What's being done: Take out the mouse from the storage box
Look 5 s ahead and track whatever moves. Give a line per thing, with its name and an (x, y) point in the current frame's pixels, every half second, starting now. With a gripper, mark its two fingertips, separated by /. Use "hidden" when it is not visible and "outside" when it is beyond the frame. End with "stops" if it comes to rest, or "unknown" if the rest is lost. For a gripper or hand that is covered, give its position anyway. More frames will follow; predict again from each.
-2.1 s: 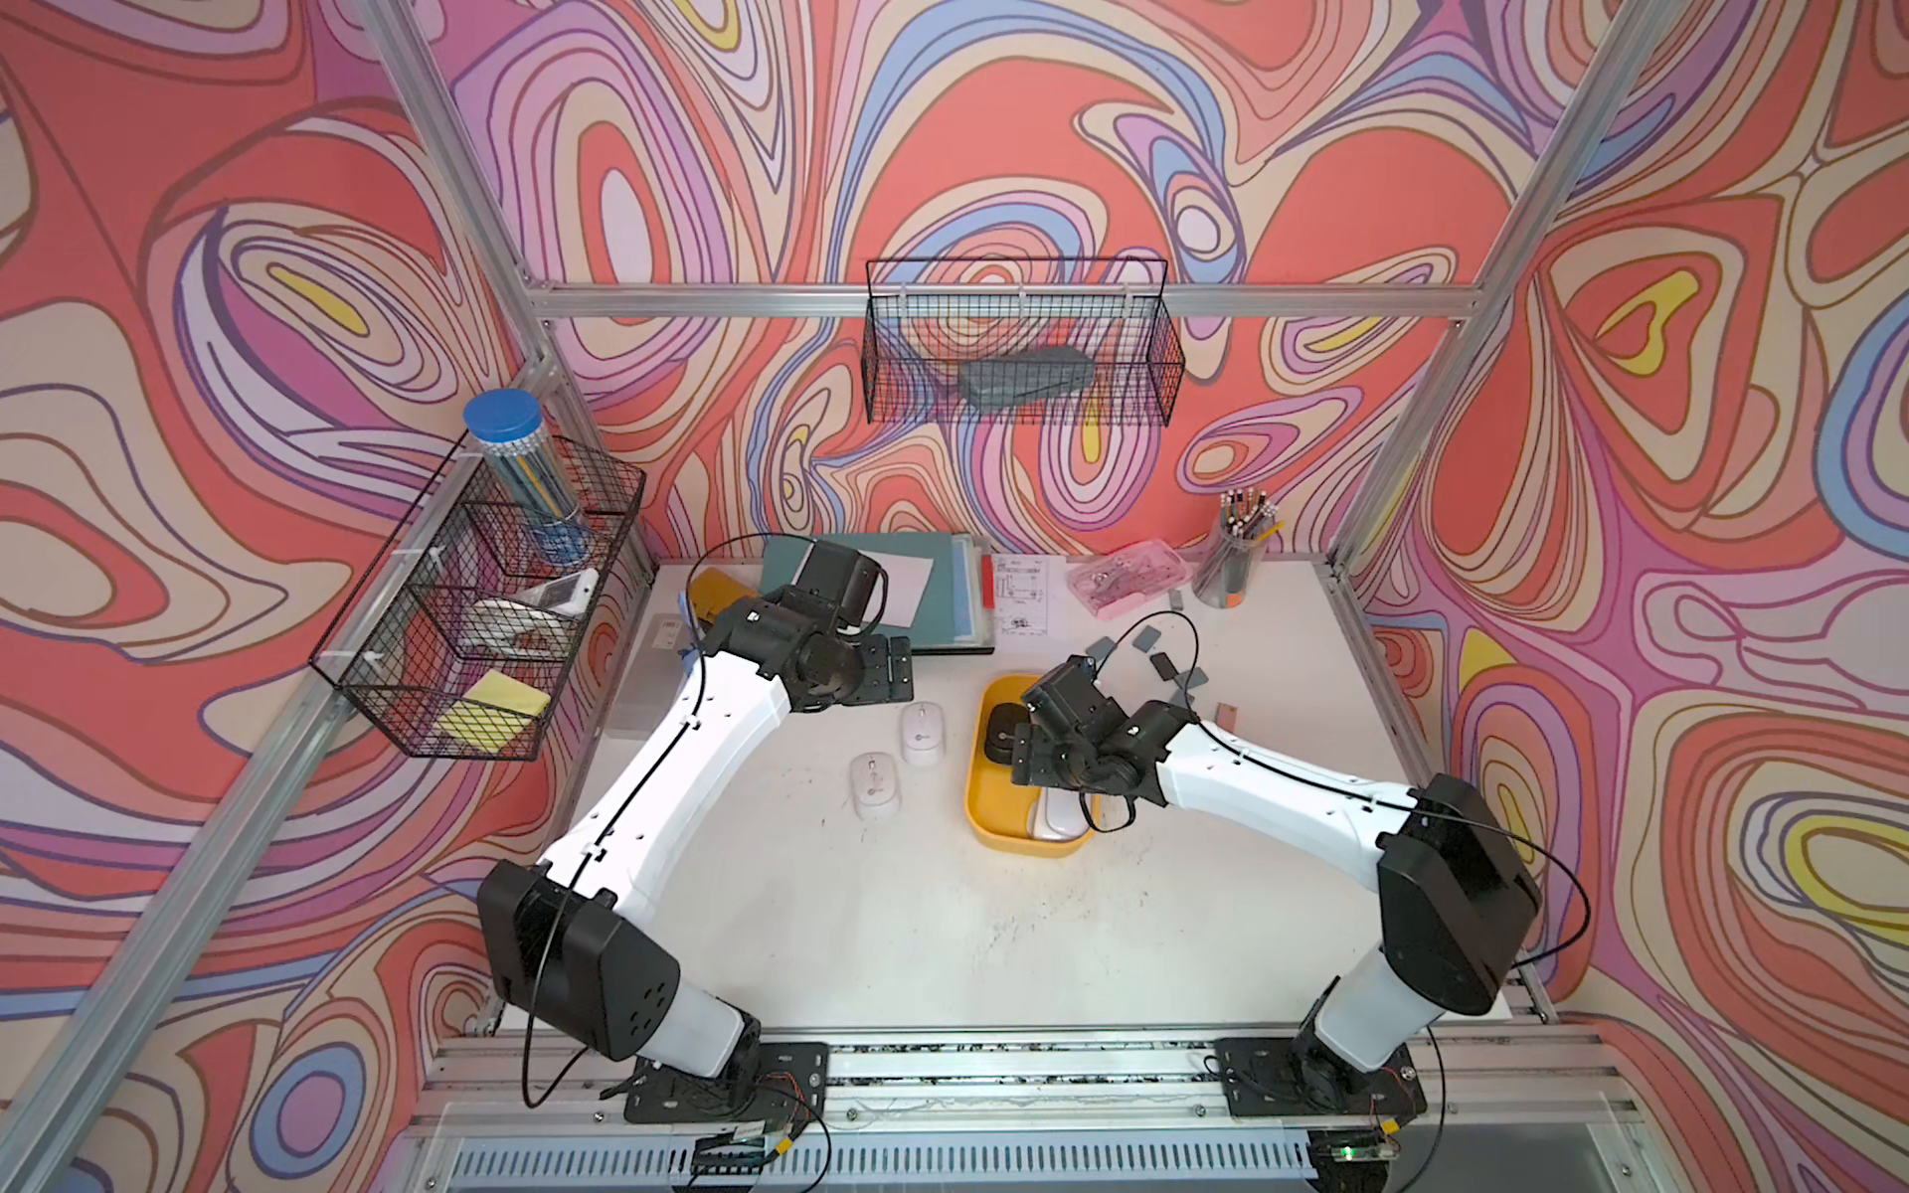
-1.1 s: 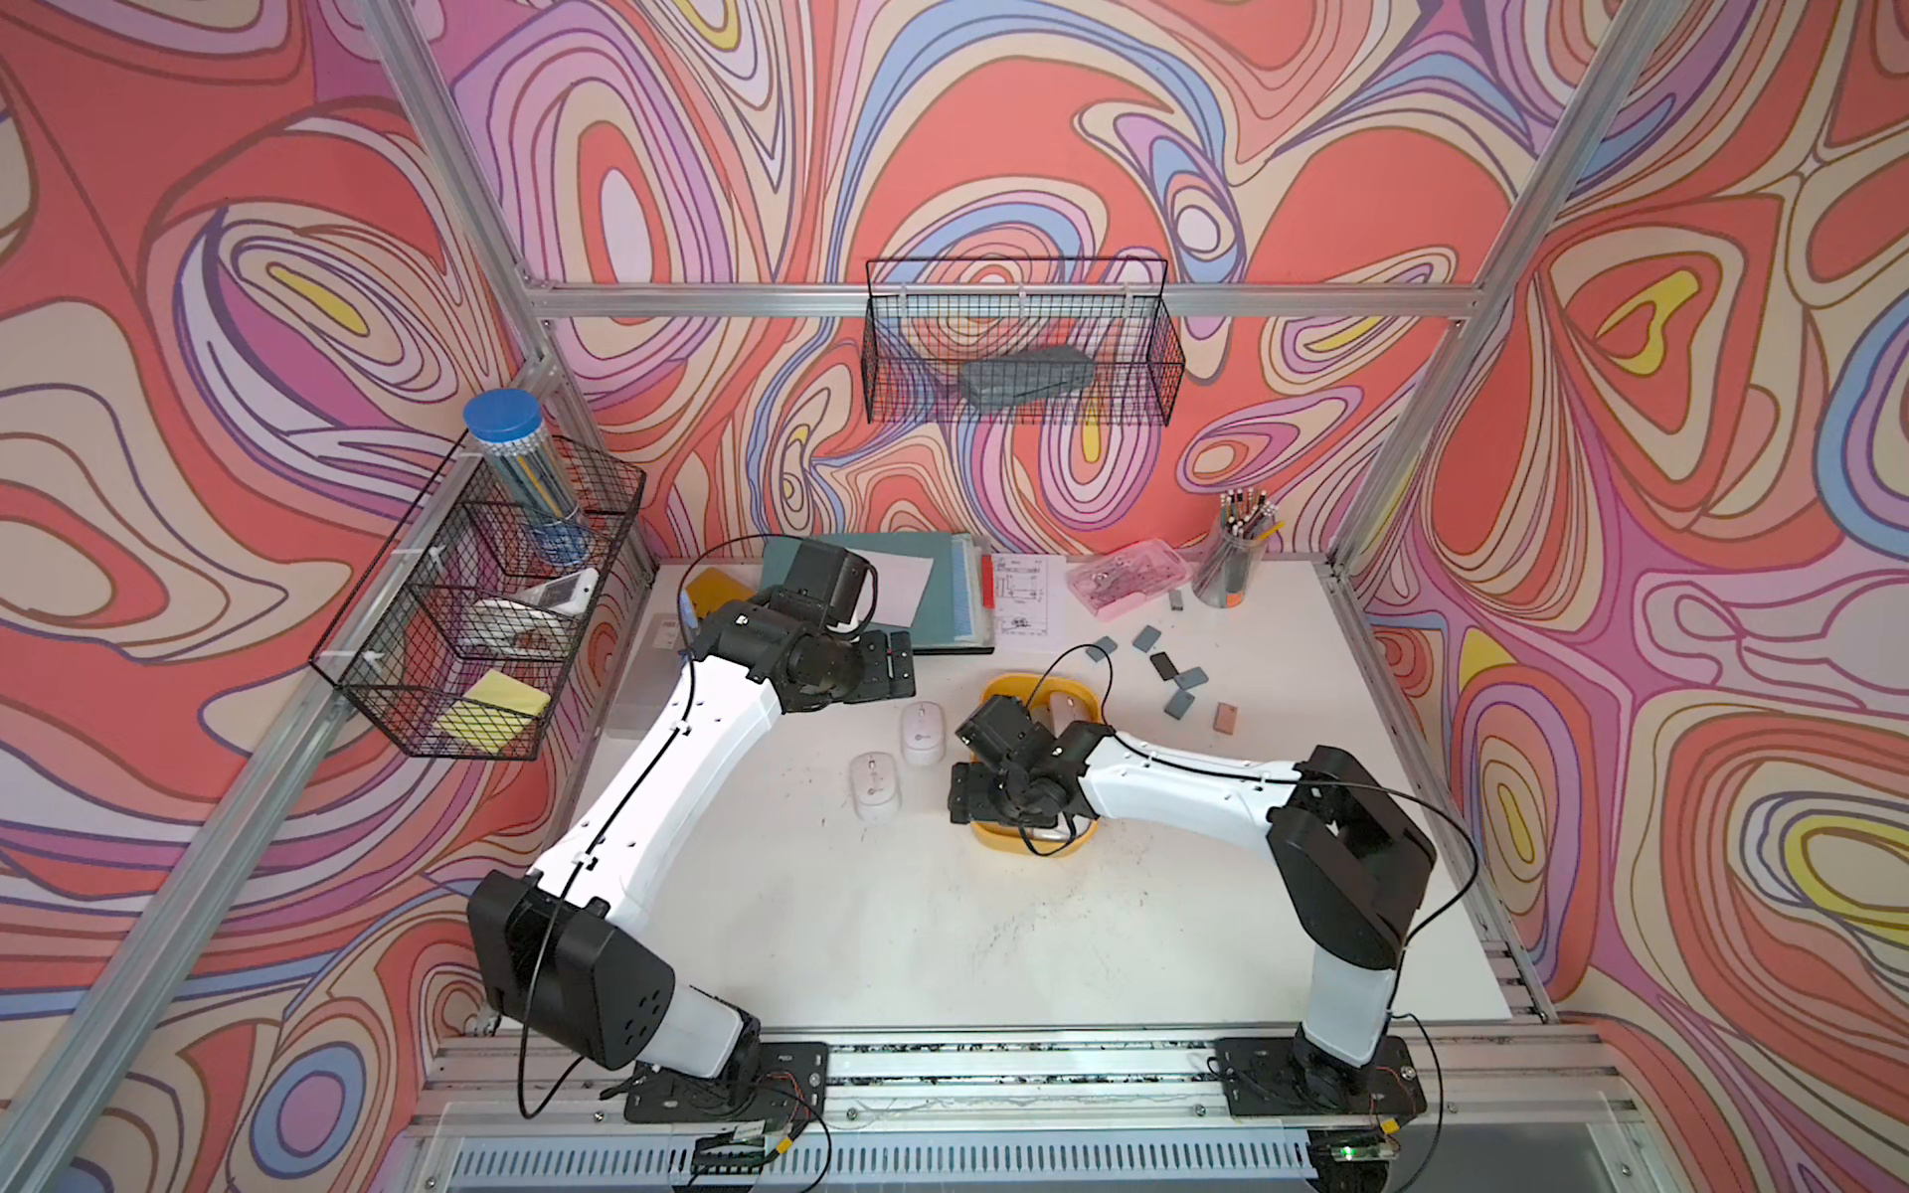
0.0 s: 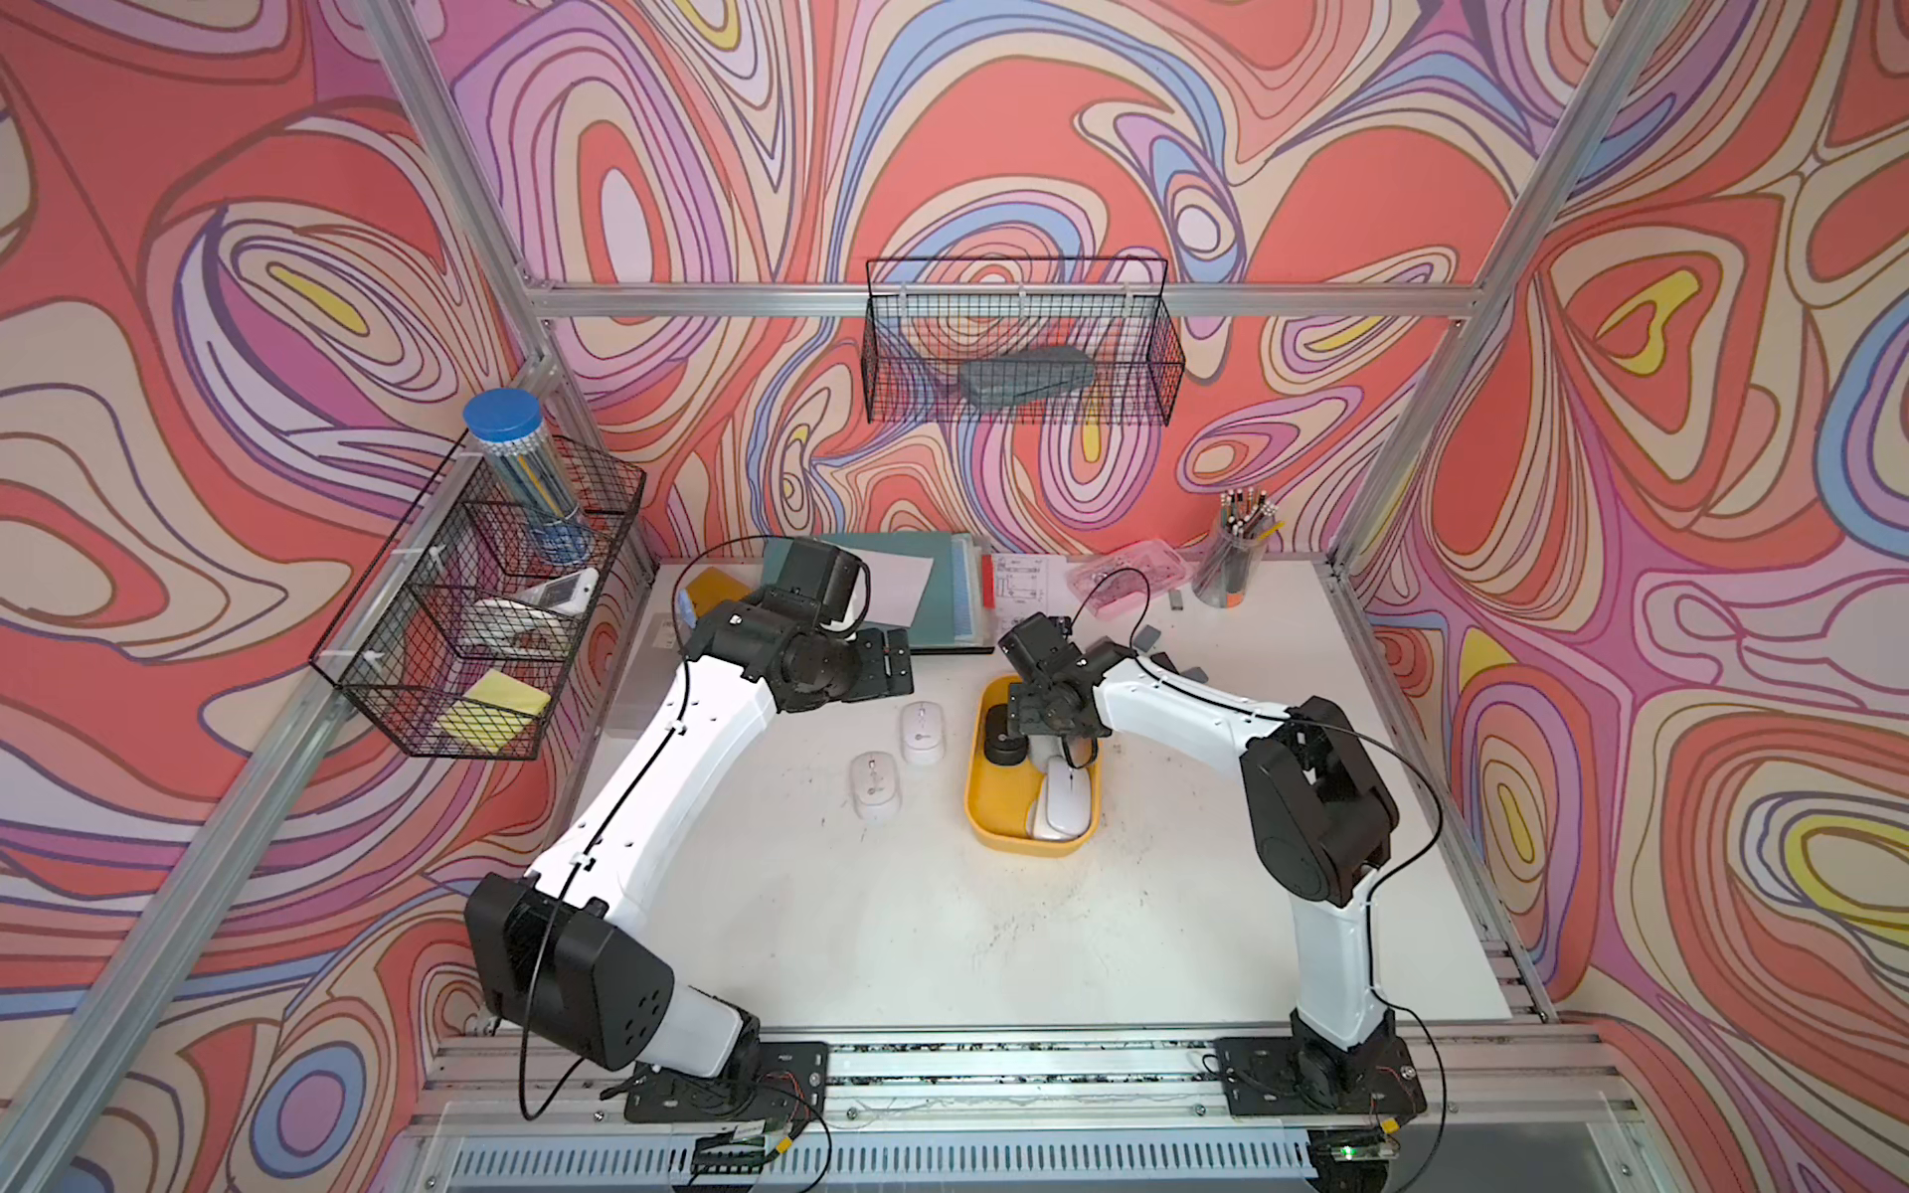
yellow storage box: (1032, 767) (1023, 787) (1014, 808) stops
flat white mouse: (1062, 799) (1061, 814) (1060, 829) (1062, 835) (1065, 832) hidden hidden (1071, 811) hidden hidden (1151, 790)
rounded white mouse: (1065, 767) (1059, 796) (1053, 826) (1050, 847) (1047, 850) (1040, 856) (1026, 864) stops
black mouse: (1005, 734) (985, 766) (964, 798) (951, 817) stops
robot's right gripper: (1022, 716)/(1081, 717) (971, 734)/(1030, 731) (949, 765)/(1008, 767) (960, 810)/(1017, 811) (1009, 820)/(1070, 804) (1017, 838)/(1063, 817) (1036, 825)/(1056, 815) (1042, 796)/(1060, 788) (1110, 773)/(1128, 768) (1155, 771)/(1172, 766) (1131, 782)/(1168, 769)

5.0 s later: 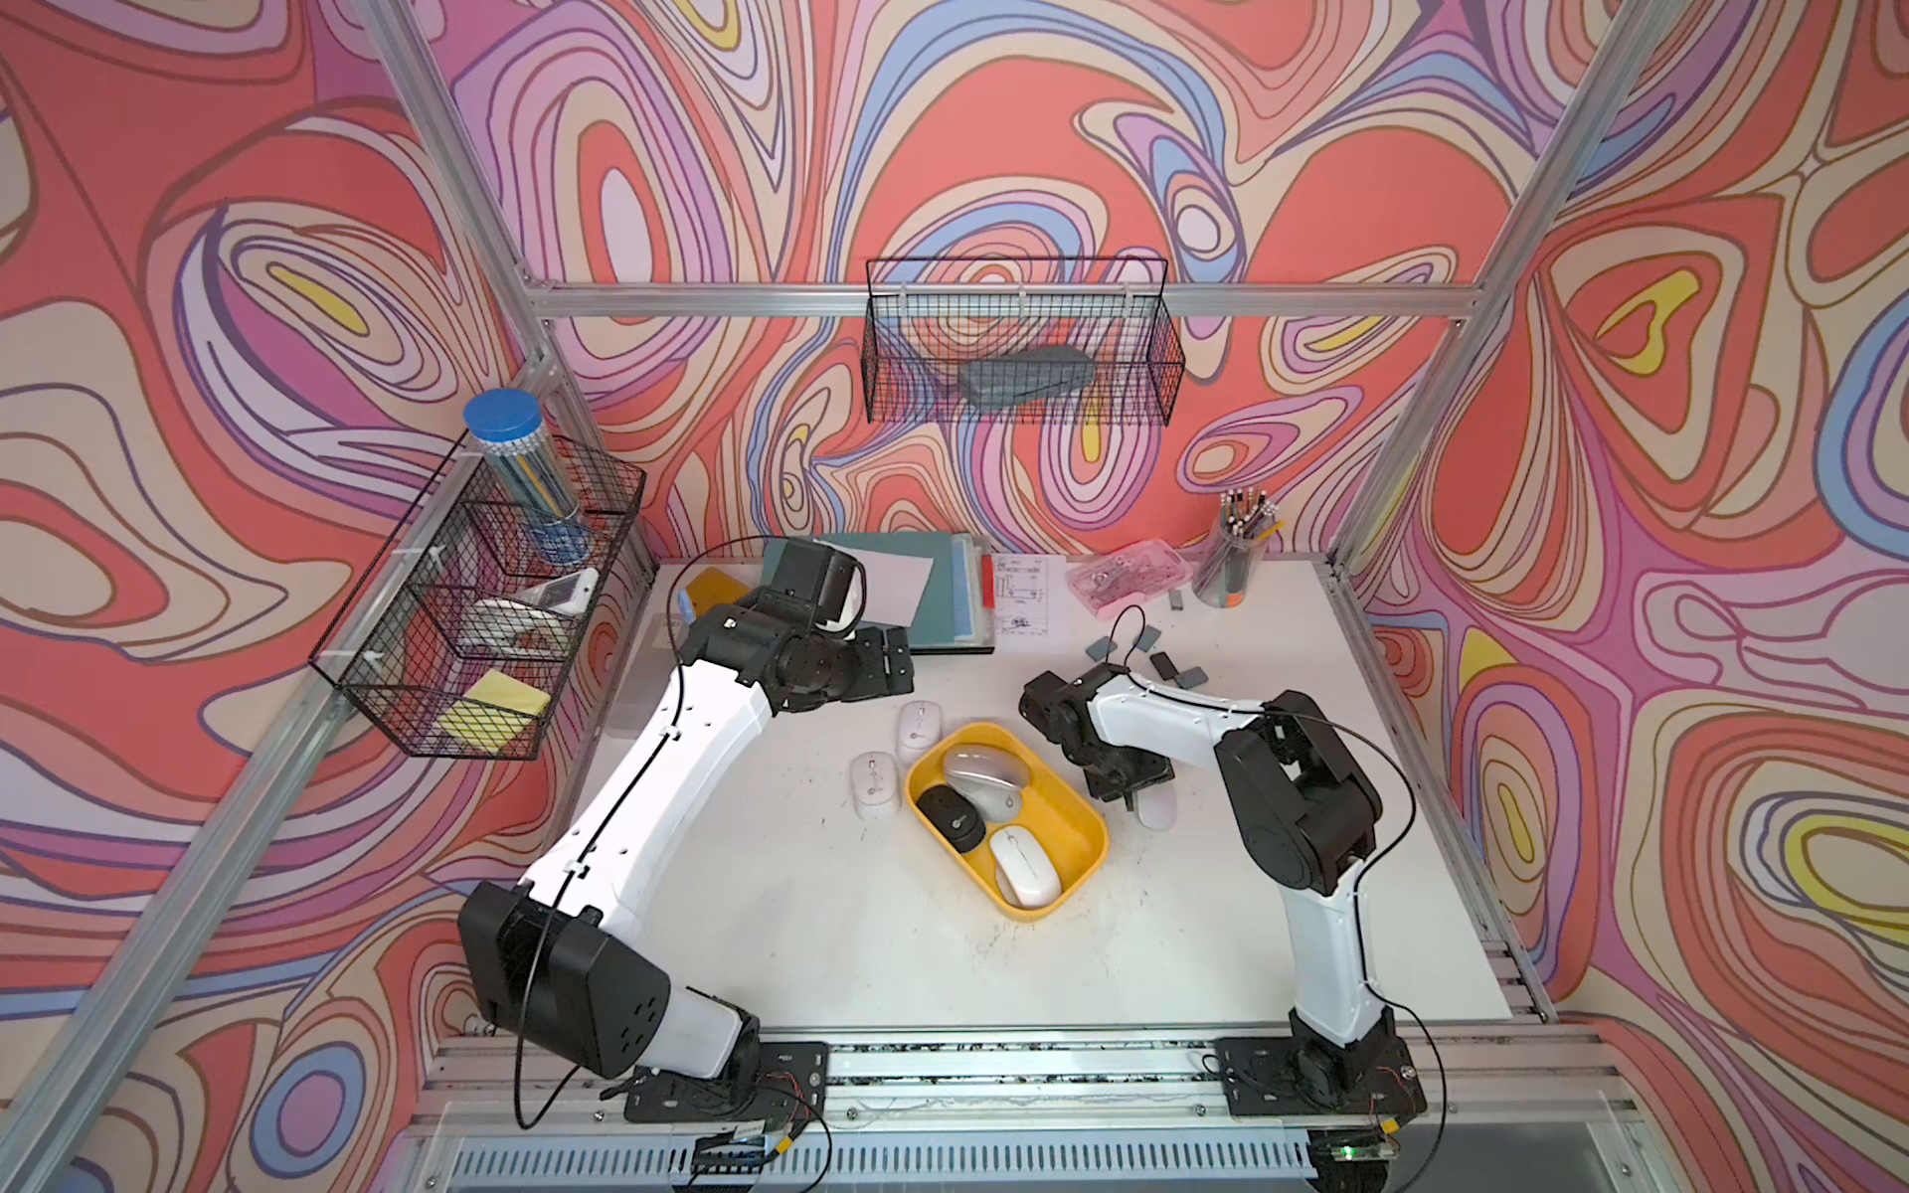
rounded white mouse: (1023, 865) (1023, 865) (1023, 865) (1027, 868) (1033, 861) (1076, 818) (1210, 774) (1221, 796) stops
robot's right gripper: (1133, 783)/(1168, 770) (1089, 753)/(1140, 743) (1008, 850)/(1064, 827) (999, 877)/(1051, 854) (1004, 867)/(1044, 851) (1039, 808)/(1083, 794) (1204, 757)/(1249, 767) (1198, 786)/(1248, 799) (1089, 734)/(1144, 734) (969, 772)/(1015, 752) (963, 787)/(1006, 762)

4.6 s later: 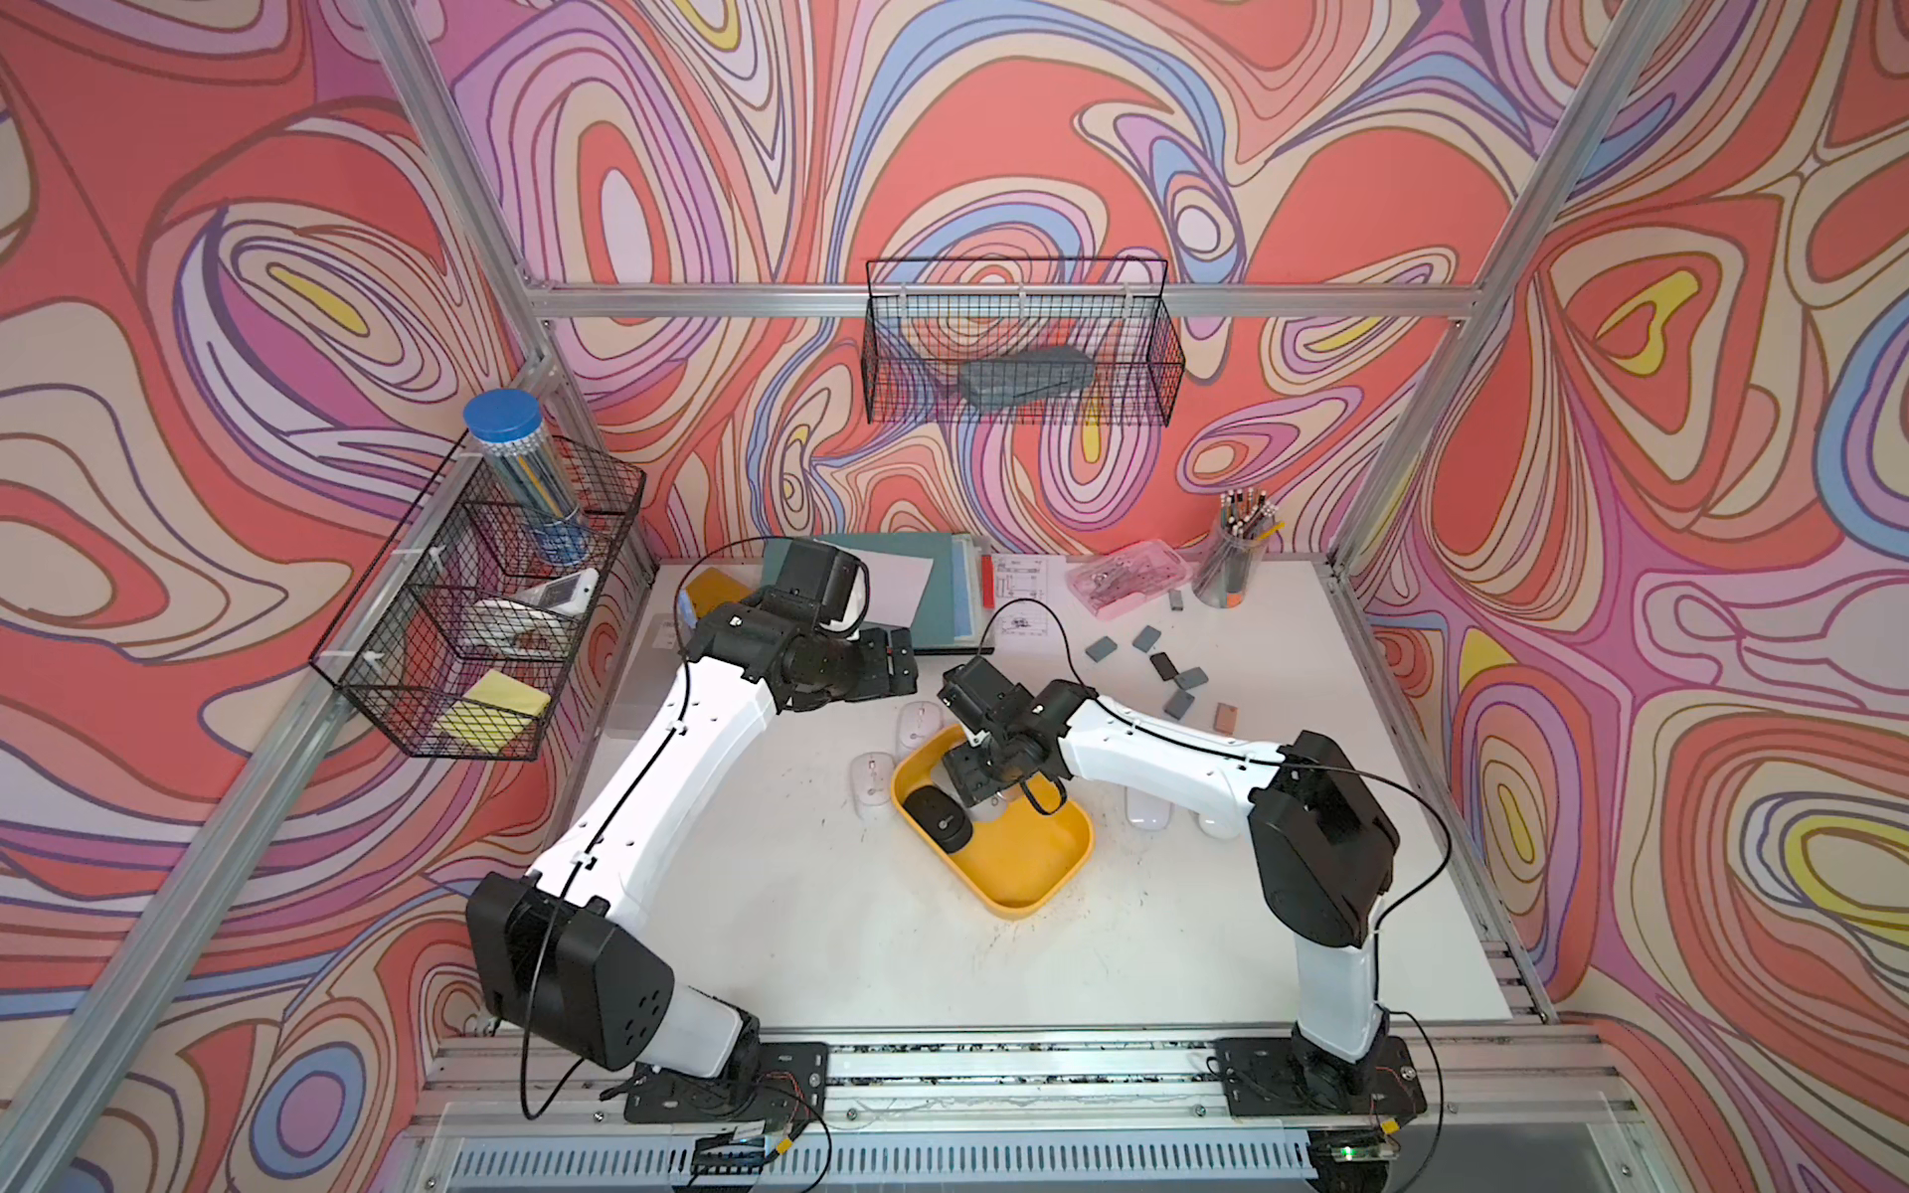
silver mouse: (984, 769) (984, 769) (981, 767) hidden hidden (987, 856) (987, 864) (987, 865) (989, 870) (1015, 857) (1123, 816)
robot's right gripper: (959, 780)/(1004, 757) (964, 789)/(1006, 765) (974, 775)/(999, 762) (995, 771)/(1011, 763) (1012, 804)/(1028, 795) (991, 847)/(1005, 834) (960, 866)/(992, 843) (963, 853)/(1015, 827) (963, 876)/(1009, 856) (973, 849)/(1014, 831) (1114, 815)/(1161, 810)

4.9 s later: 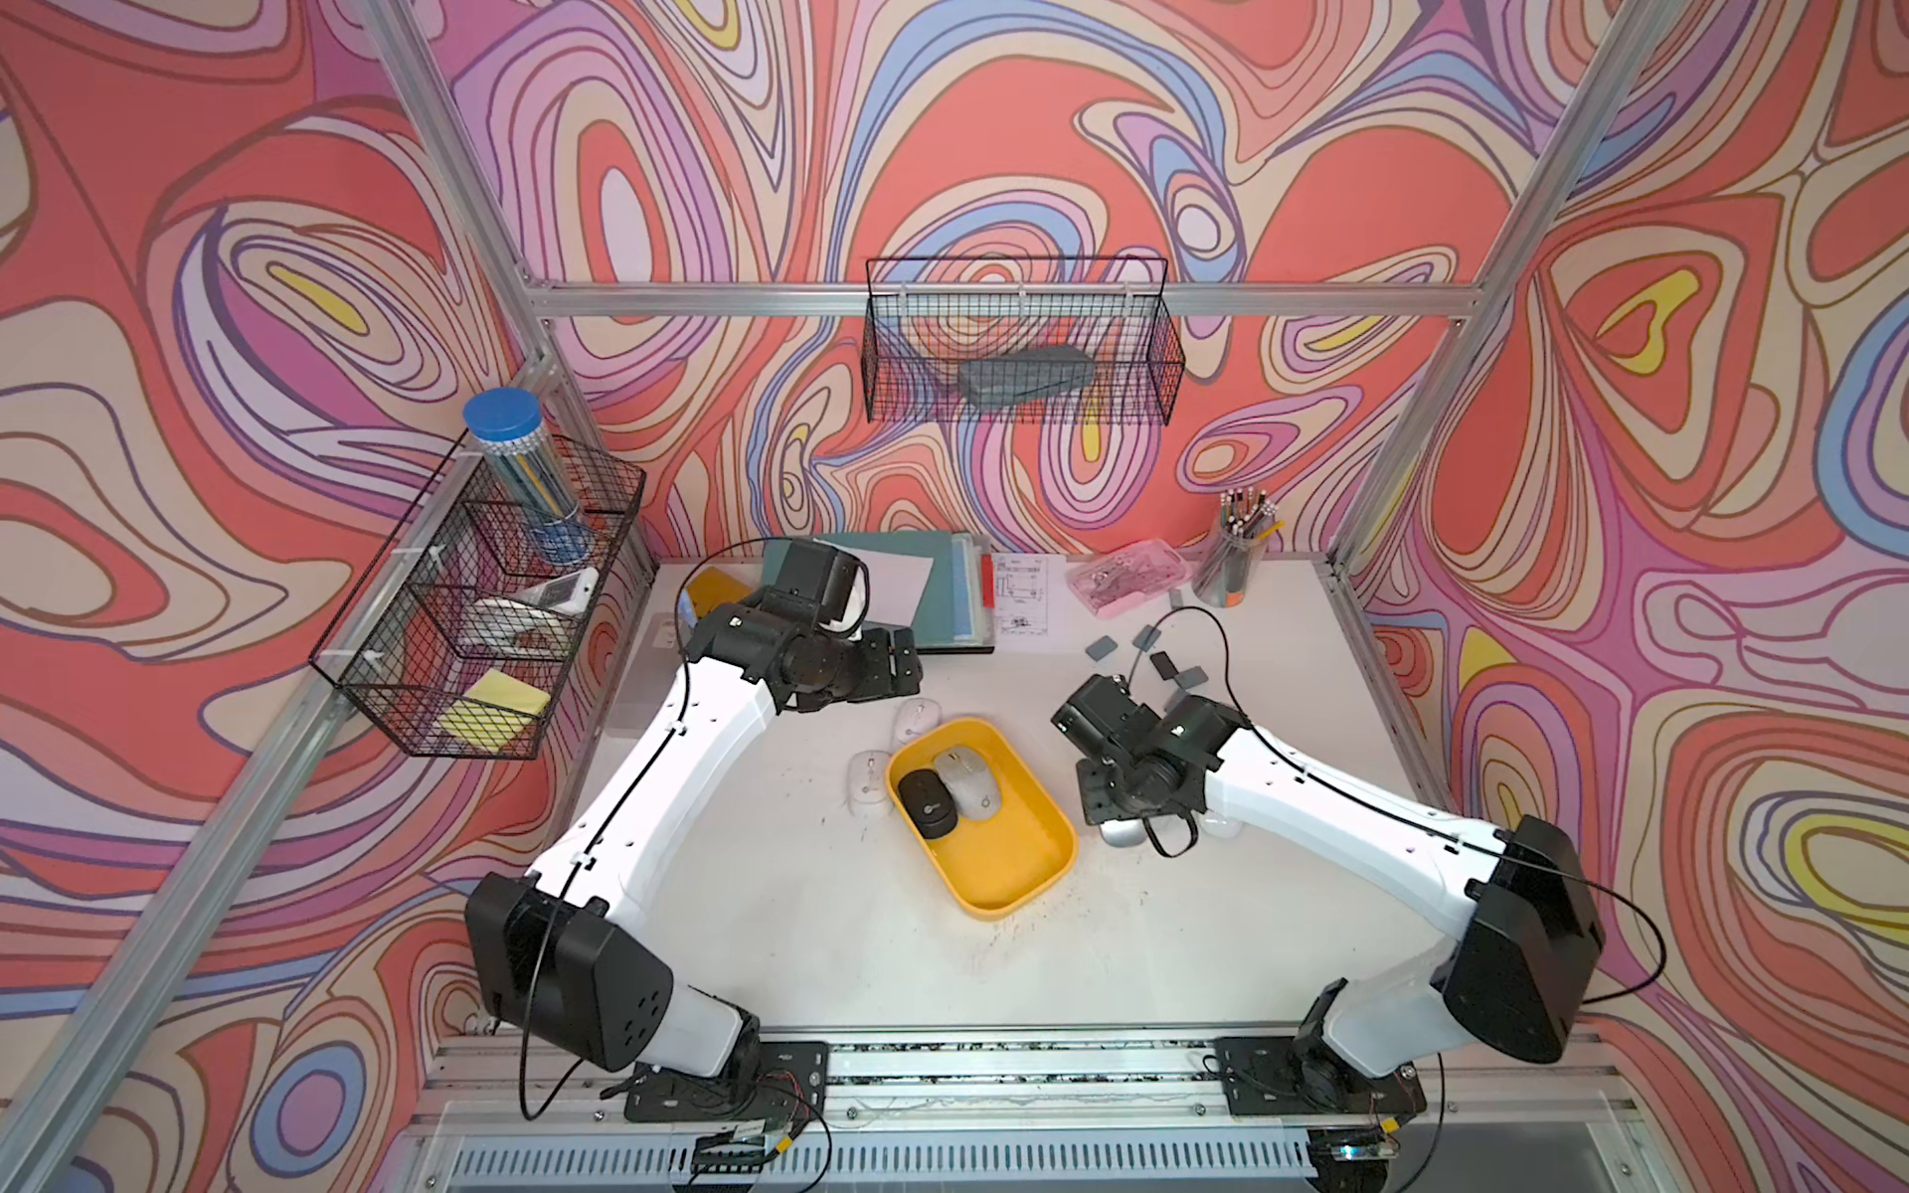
silver mouse: (1122, 808) (1134, 868) (1139, 892) stops
grey mouse: (966, 781) (966, 781) (966, 781) (966, 781) (966, 781) (968, 783) (978, 778) (996, 752) hidden hidden (1154, 677)
robot's right gripper: (1093, 799)/(1139, 792) (1123, 881)/(1169, 879) (1109, 856)/(1170, 854) (979, 788)/(1034, 776) (944, 790)/(997, 768) (945, 785)/(984, 770) (948, 779)/(990, 763) (1017, 709)/(1062, 699) (1065, 734)/(1101, 731) (1068, 706)/(1108, 705) (947, 785)/(986, 770)

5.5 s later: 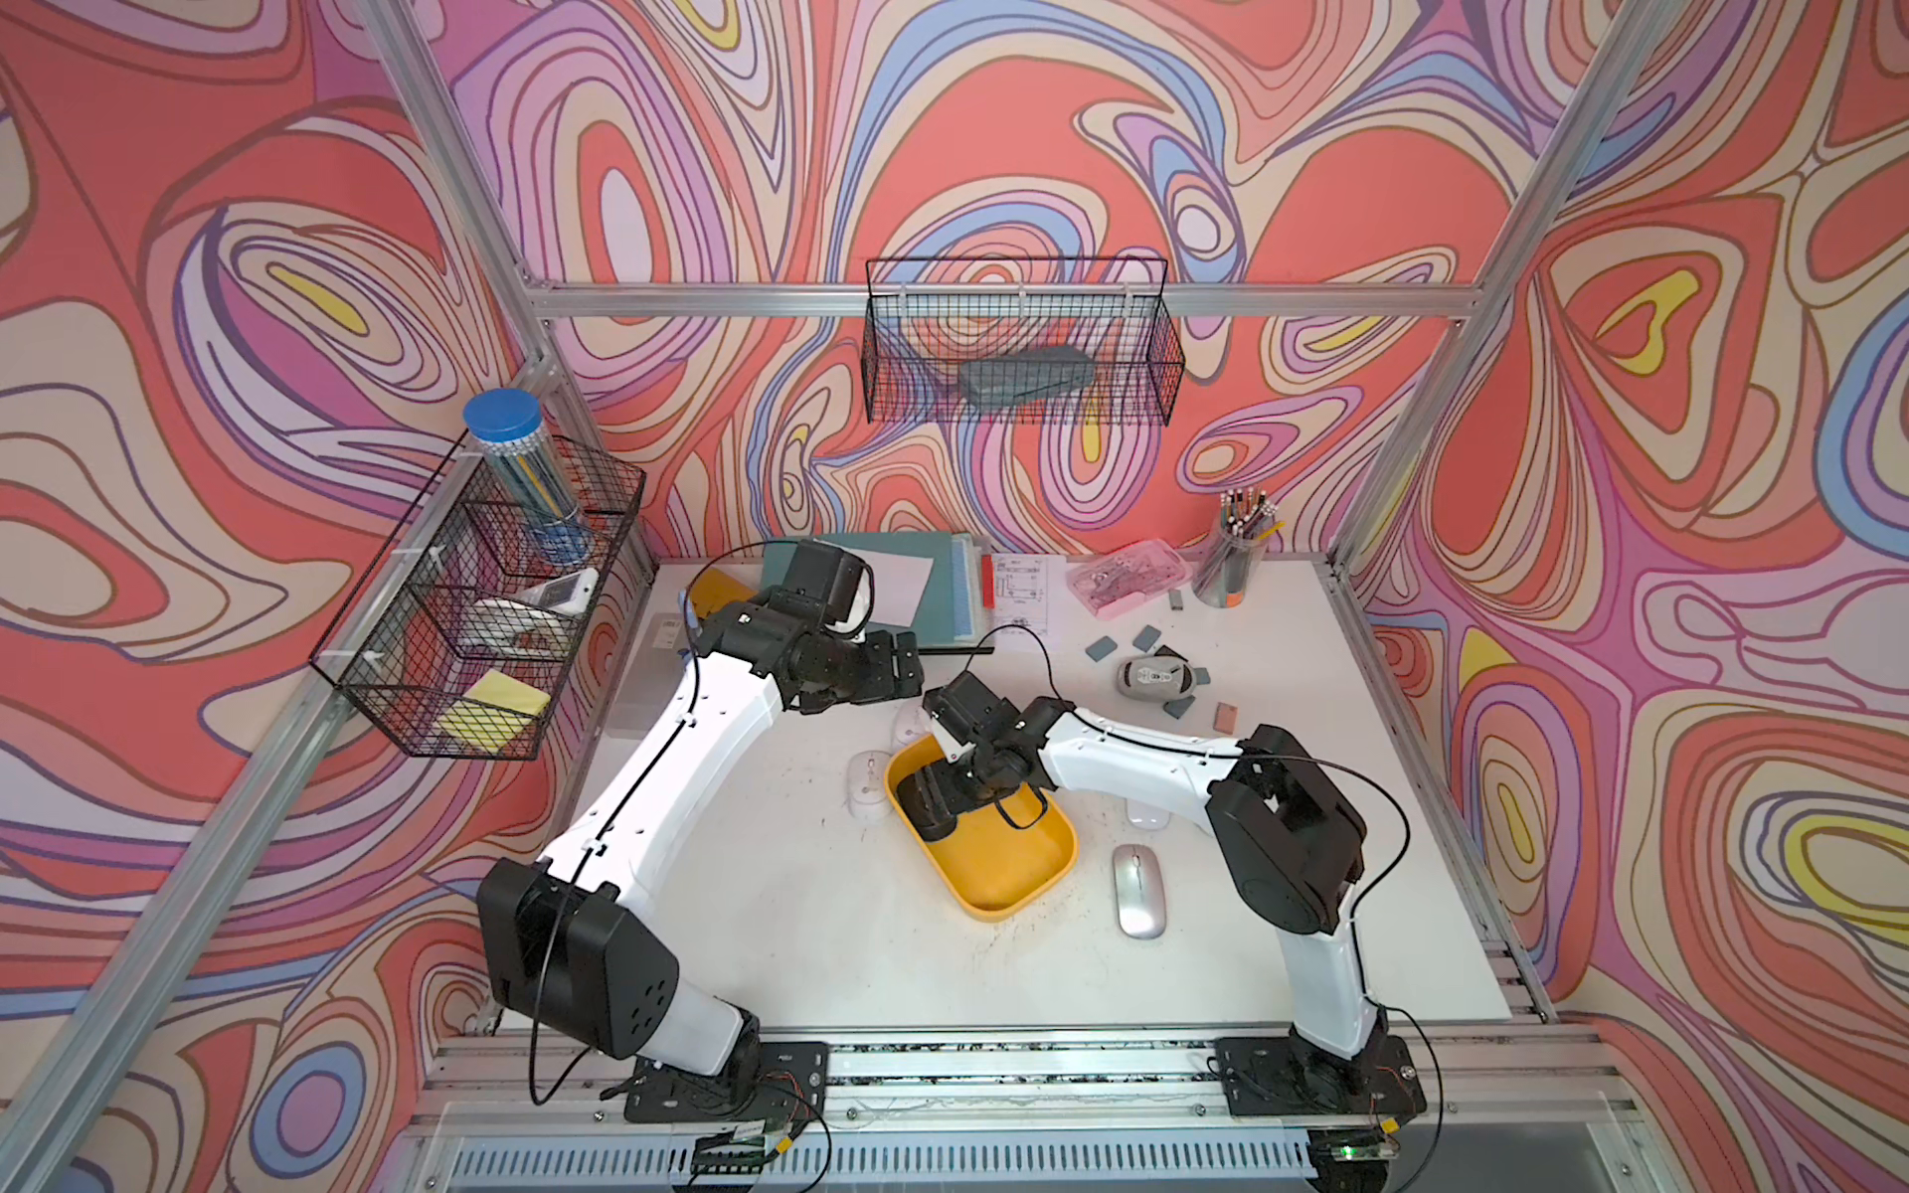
black mouse: (928, 805) (931, 805) (958, 799) (946, 802) (960, 804) (991, 748) (1042, 728) (1068, 741) stops
robot's right gripper: (921, 806)/(963, 790) (920, 807)/(961, 790) (952, 811)/(1002, 787) (931, 812)/(977, 781) (946, 809)/(980, 787) (962, 764)/(1002, 744) (1055, 712)/(1096, 706) (1041, 745)/(1093, 736) (1120, 631)/(1180, 630) (1130, 637)/(1178, 646) (1121, 681)/(1164, 694)

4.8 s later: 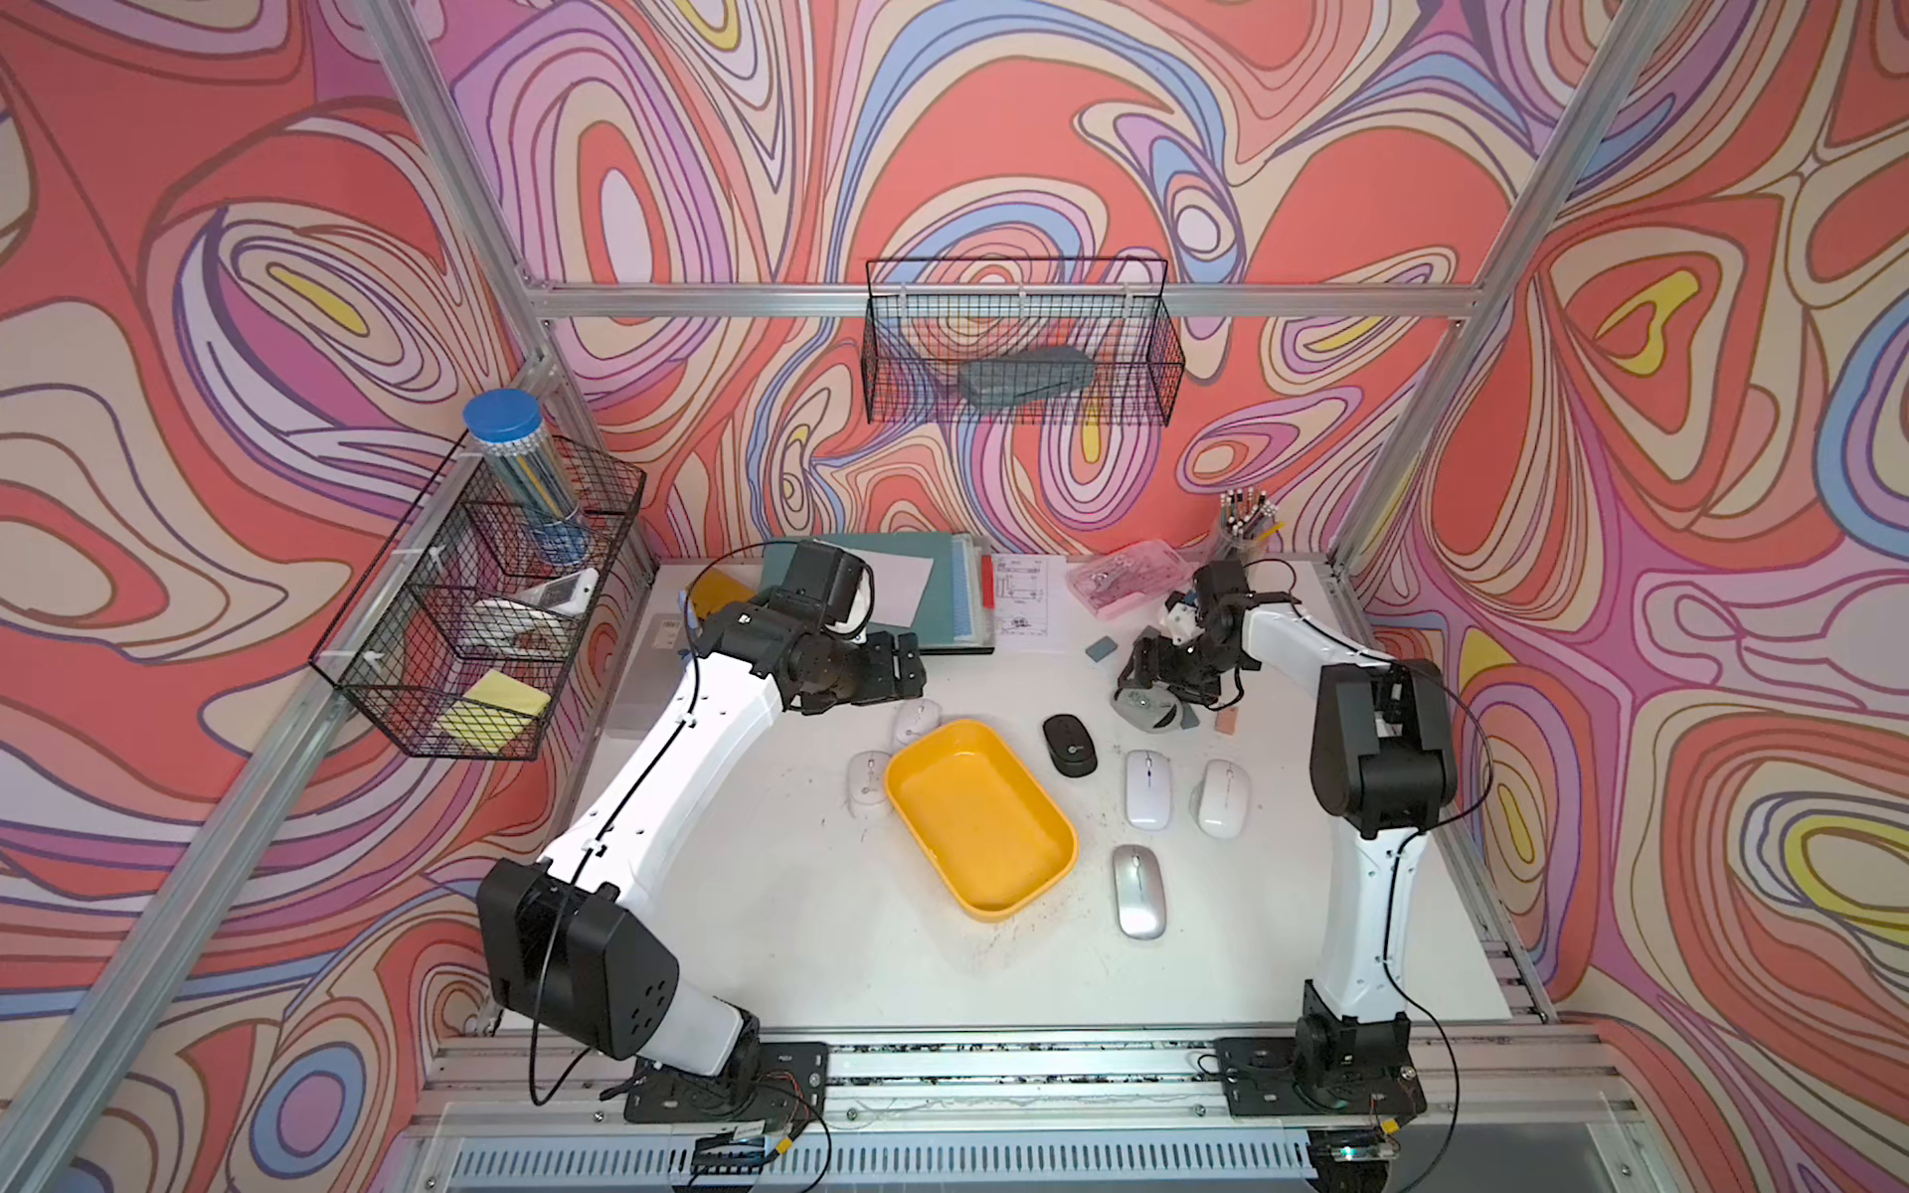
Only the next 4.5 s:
robot's right gripper: (1122, 682)/(1165, 695) (1121, 689)/(1167, 699) (1131, 706)/(1182, 714) (1115, 706)/(1161, 719) (1099, 692)/(1137, 706) (1108, 692)/(1131, 700) (1101, 686)/(1128, 681) (1140, 715)/(1174, 696) (1106, 710)/(1151, 693) (1139, 621)/(1211, 618)

